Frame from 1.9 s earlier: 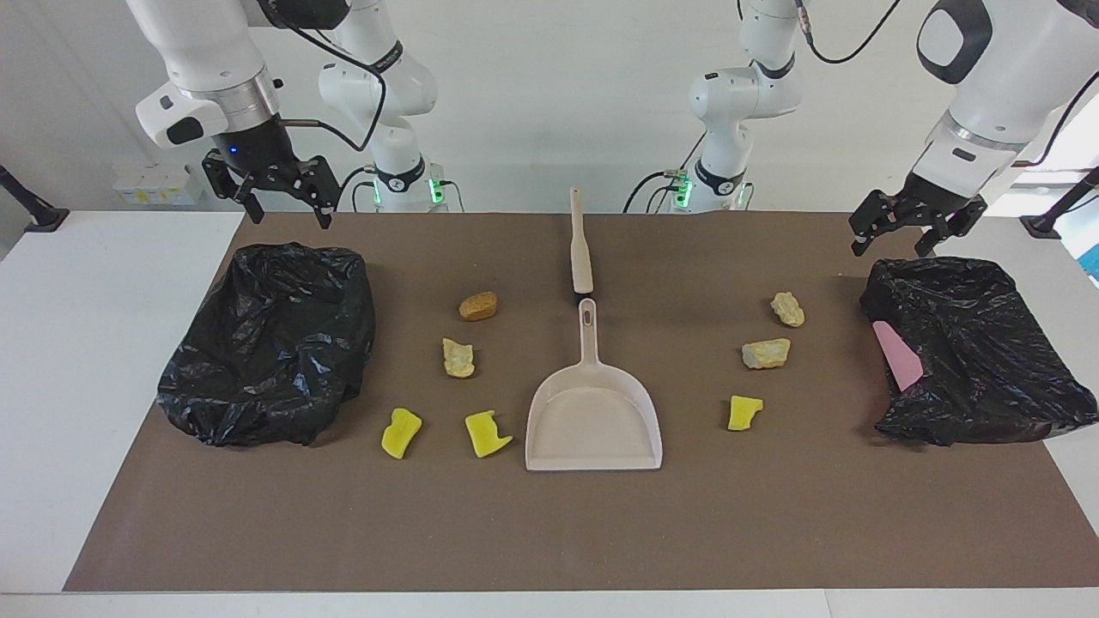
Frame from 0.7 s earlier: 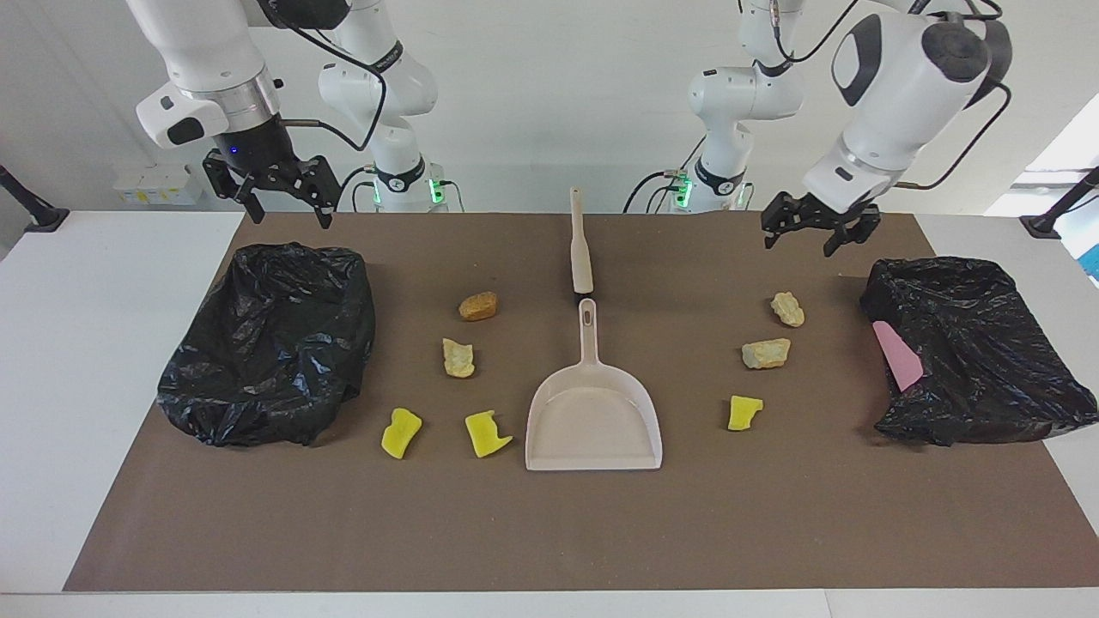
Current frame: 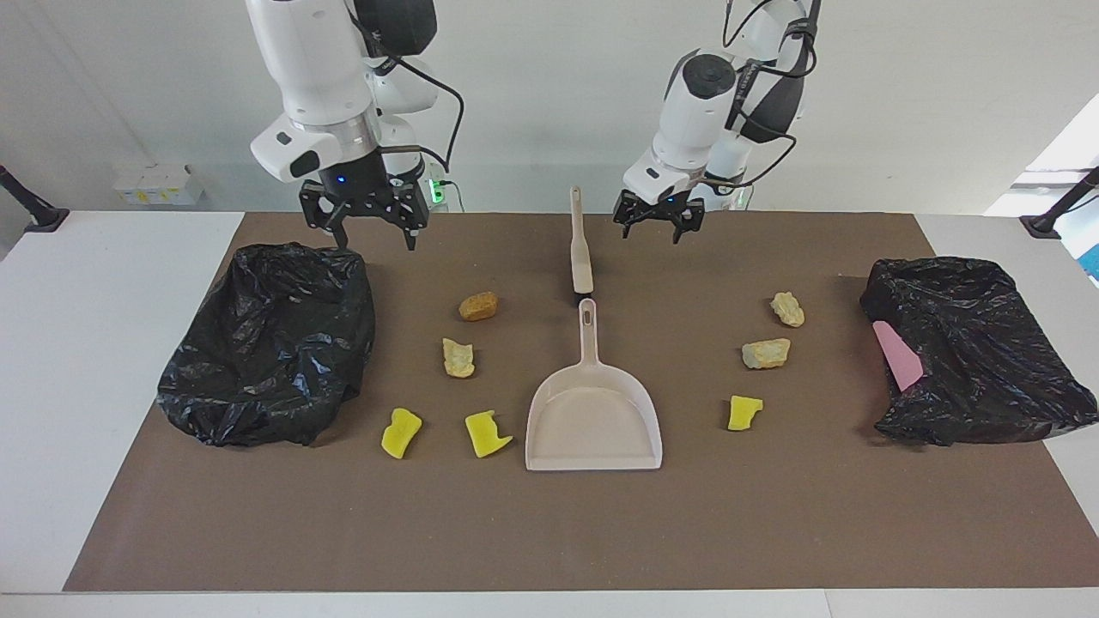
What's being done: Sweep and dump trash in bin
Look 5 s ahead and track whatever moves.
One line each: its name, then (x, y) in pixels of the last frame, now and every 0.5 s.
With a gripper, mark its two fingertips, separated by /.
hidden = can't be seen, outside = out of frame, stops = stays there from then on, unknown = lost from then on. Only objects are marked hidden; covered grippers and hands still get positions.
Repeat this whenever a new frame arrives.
pale pink dustpan: (592, 409) (592, 409) (592, 409) (592, 409) (592, 409) (592, 410) (596, 410) (607, 410) (615, 404) (607, 388) (597, 374)
beige hand brush: (580, 252) (580, 252) hidden hidden hidden hidden (627, 264) (663, 275) (723, 275) (777, 272) (820, 265)
small beige food piece: (786, 309) (786, 309) (786, 309) (786, 309) (786, 309) (786, 309) (786, 309) (786, 309) (788, 309) (804, 305) (820, 302)
robot's left gripper: (627, 235)/(673, 241) (561, 231)/(602, 237) (556, 230)/(594, 234) (557, 230)/(589, 232) (566, 229)/(582, 230) (574, 226)/(585, 227) (603, 232)/(614, 231) (639, 242)/(650, 239) (692, 249)/(701, 243) (746, 253)/(753, 245) (783, 246)/(790, 237)
robot's right gripper: (347, 246)/(409, 247) (464, 297)/(522, 297) (548, 320)/(600, 317) (563, 341)/(611, 338) (558, 341)/(603, 338) (571, 342)/(598, 341) (579, 342)/(595, 341) (578, 340)/(594, 338) (557, 344)/(571, 336) (530, 359)/(537, 345) (522, 365)/(523, 350)

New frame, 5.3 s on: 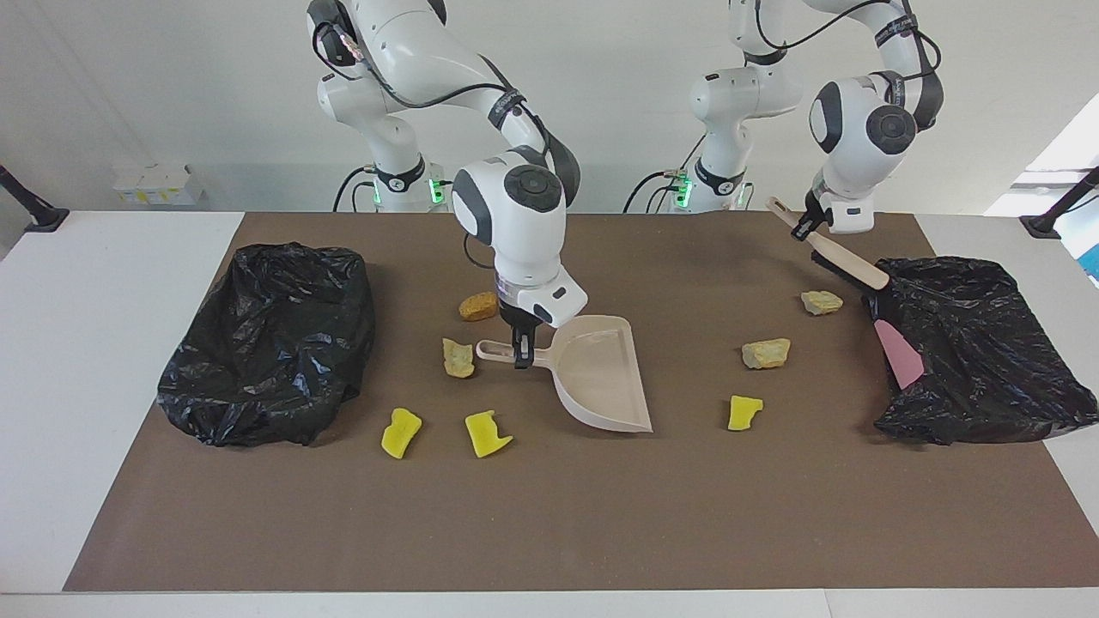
beige hand brush: (838, 256) (816, 280) (792, 309) (779, 344) (745, 362) (679, 347) (639, 333) (697, 364) (730, 389) (689, 377) (658, 351)
small beige food piece: (821, 302) (814, 304) (780, 332) (763, 362) (726, 378) (657, 369) (608, 360) stops
large beige food piece: (766, 354) (766, 354) (759, 362) (742, 381) (706, 395) (653, 396) (599, 386) (604, 383) (611, 381) (605, 380) (589, 379)
yellow sponge piece: (744, 412) (744, 412) (744, 412) (731, 421) (714, 429) (698, 430) (690, 426) (690, 426) (687, 423) (657, 410) (627, 391)
robot's left gripper: (797, 238)/(803, 230) (778, 260)/(785, 253) (753, 281)/(763, 277) (753, 320)/(764, 318) (731, 327)/(743, 327) (664, 311)/(676, 313) (632, 293)/(644, 296) (691, 310)/(703, 312) (730, 357)/(743, 360) (697, 340)/(710, 344) (634, 305)/(645, 308)

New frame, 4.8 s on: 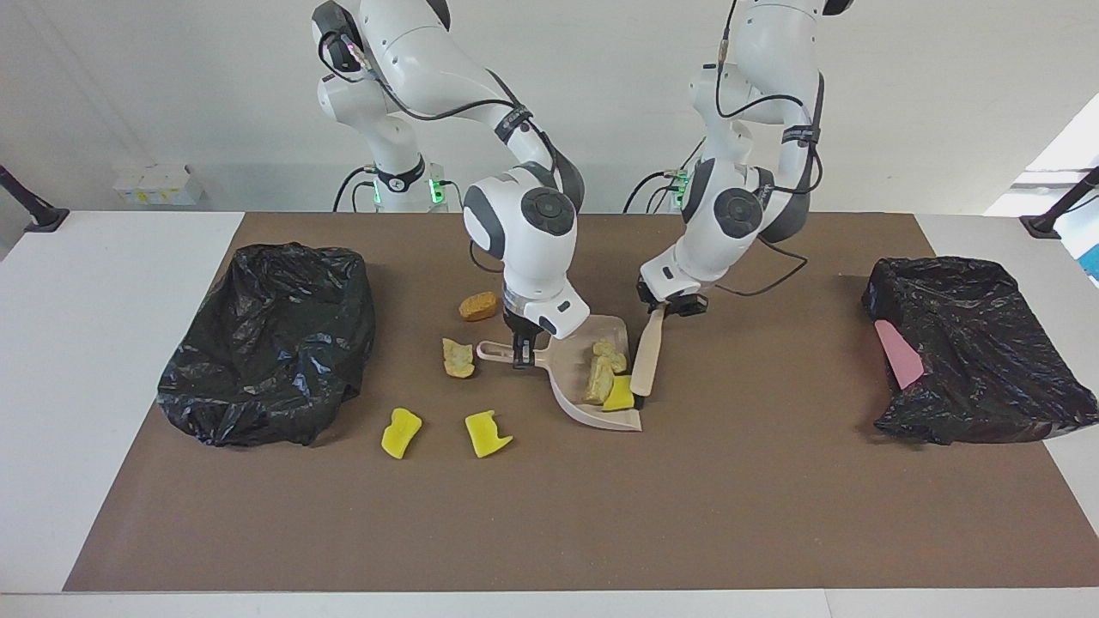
pale pink dustpan: (586, 369) (583, 370) (572, 373) (577, 364) (577, 362) (577, 362) (572, 365) (558, 365) (497, 351) (395, 320) (299, 296)
beige hand brush: (647, 350) (670, 353) (683, 347) (678, 340) (664, 345) (633, 338) (637, 336) (641, 322) (633, 288) (622, 276) (617, 269)
small beige food piece: (608, 354) (600, 354) (591, 356) (591, 345) (591, 343) (578, 336) (570, 337) (556, 336) (504, 324) (409, 292) (315, 269)
large beige food piece: (598, 379) (579, 379) (565, 382) (568, 372) (568, 369) (567, 369) (564, 372) (548, 373) (491, 360) (392, 330) (295, 303)
yellow sponge piece: (620, 395) (636, 386) (650, 379) (654, 375) (648, 363) (608, 353) (596, 356) (584, 357) (533, 342) (435, 311) (338, 285)
robot's left gripper: (652, 313)/(663, 317) (650, 311)/(661, 314) (661, 310)/(673, 309) (662, 307)/(674, 307) (647, 311)/(659, 311) (595, 290)/(606, 291) (612, 303)/(623, 302) (622, 288)/(634, 286) (612, 248)/(623, 247) (600, 241)/(612, 240) (604, 262)/(642, 257)
robot's right gripper: (518, 367)/(518, 352) (516, 368)/(515, 353) (496, 371)/(497, 356) (505, 363)/(505, 348) (505, 361)/(505, 347) (505, 361)/(505, 346) (501, 362)/(501, 348) (488, 364)/(488, 349) (424, 347)/(426, 332) (311, 318)/(316, 302) (200, 287)/(205, 273)

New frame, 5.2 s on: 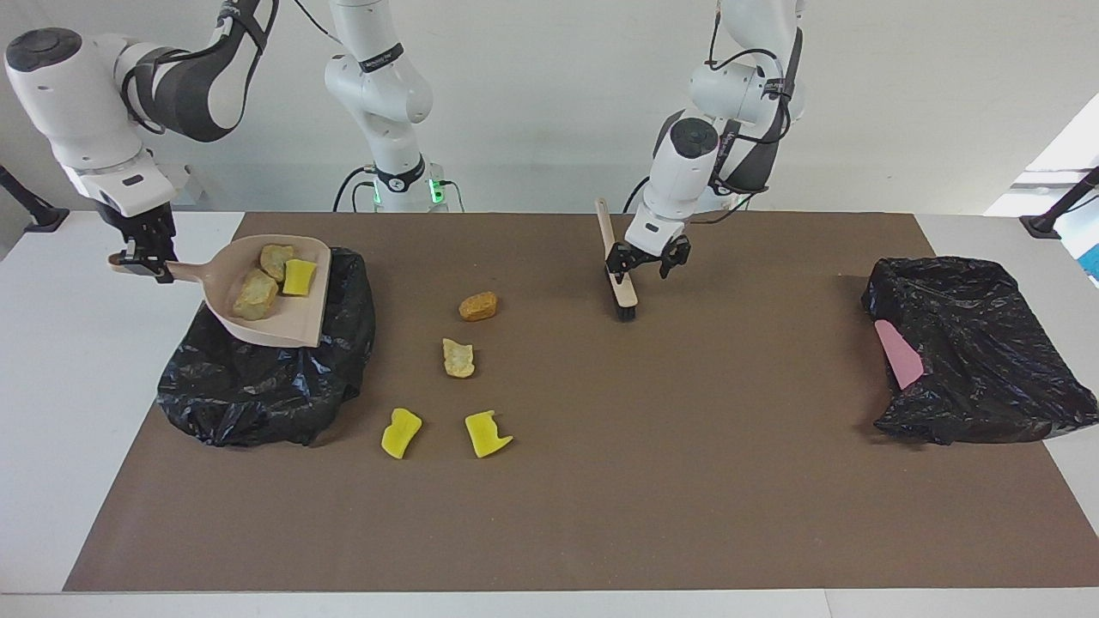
pale pink dustpan: (261, 288) (246, 285) (239, 285) (225, 282) (218, 281) (217, 275) (217, 273) (266, 299) (376, 350) (470, 414) (531, 445)
small beige food piece: (277, 261) (277, 261) (275, 263) (262, 263) (271, 271) (295, 282) stops
large beige food piece: (256, 294) (254, 292) (283, 297) (314, 299) stops
yellow sponge piece: (299, 276) (290, 280) (315, 293) (319, 290) (319, 290) (319, 290) (319, 290) (319, 290) hidden (319, 290) (319, 290)
robot's left gripper: (618, 281)/(658, 275) (657, 315)/(701, 312) (729, 313)/(778, 313) (794, 283)/(846, 282) (816, 269)/(868, 266) (817, 267)/(870, 265) (820, 258)/(877, 257) stops
robot's right gripper: (167, 281)/(173, 267) (155, 273)/(158, 259) (151, 271)/(152, 256) (138, 268)/(138, 252) (134, 264)/(134, 248) (142, 251)/(142, 235) (133, 228)/(133, 212) (179, 249)/(185, 234) (299, 288)/(311, 276) (404, 340)/(421, 331) (498, 366)/(517, 363)

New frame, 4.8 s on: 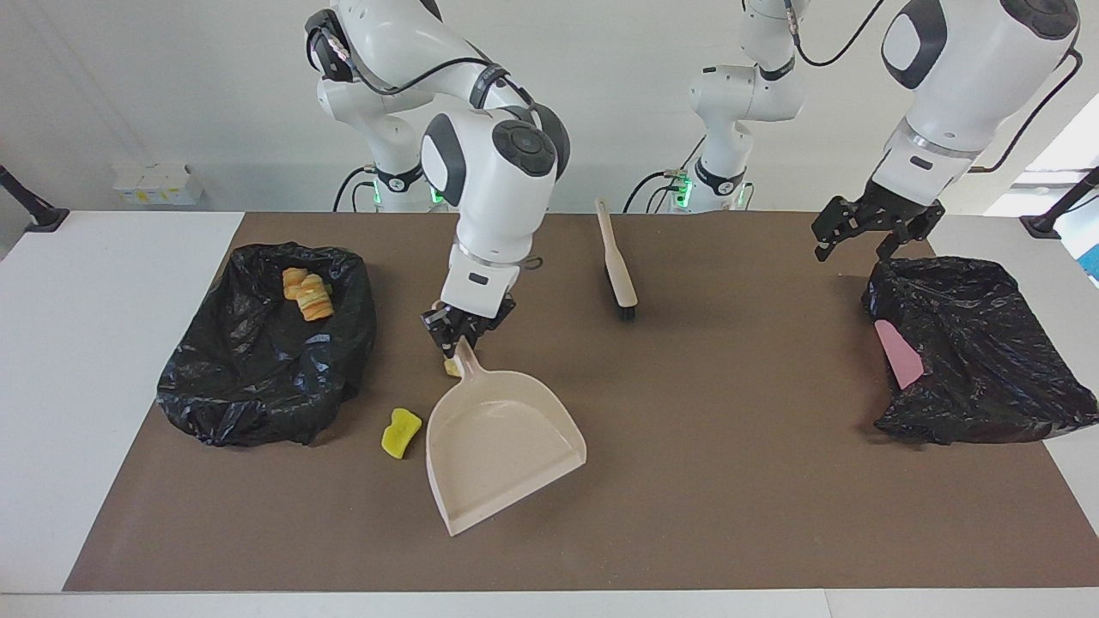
pale pink dustpan: (498, 436) (569, 456) (625, 443) (637, 435) (644, 428) stops
robot's right gripper: (453, 354)/(471, 349) (541, 373)/(560, 371) (601, 367)/(618, 366) (620, 358)/(637, 357) (623, 356)/(640, 355) (623, 354)/(644, 353) (620, 333)/(657, 331) (606, 275)/(642, 275) (599, 252)/(633, 251) (586, 246)/(619, 245) (584, 241)/(615, 239)

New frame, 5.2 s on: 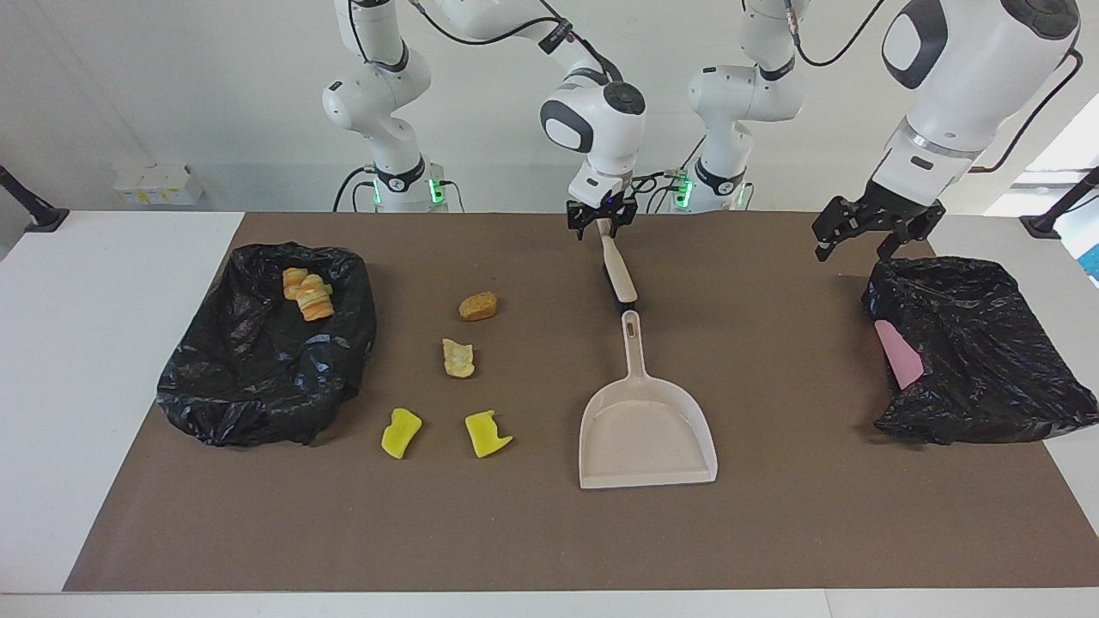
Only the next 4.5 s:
beige hand brush: (616, 268) (613, 268) (613, 268) (613, 268) (614, 267) (586, 266) (528, 276) (458, 294) (442, 290) (460, 294)
robot's left gripper: (824, 256)/(881, 255) (824, 256)/(881, 255) (824, 256)/(881, 255) (809, 261)/(867, 261) (787, 281)/(844, 283) (756, 295)/(813, 298) (659, 347)/(709, 347) (612, 351)/(658, 353) (621, 354)/(646, 355) (637, 357)/(653, 358)
robot's right gripper: (581, 238)/(612, 236) (587, 238)/(616, 235) (594, 234)/(624, 231) (591, 231)/(617, 228) (598, 230)/(609, 229) (581, 230)/(593, 229) (534, 233)/(546, 234) (468, 249)/(480, 253) (455, 246)/(466, 251) (488, 257)/(498, 262)

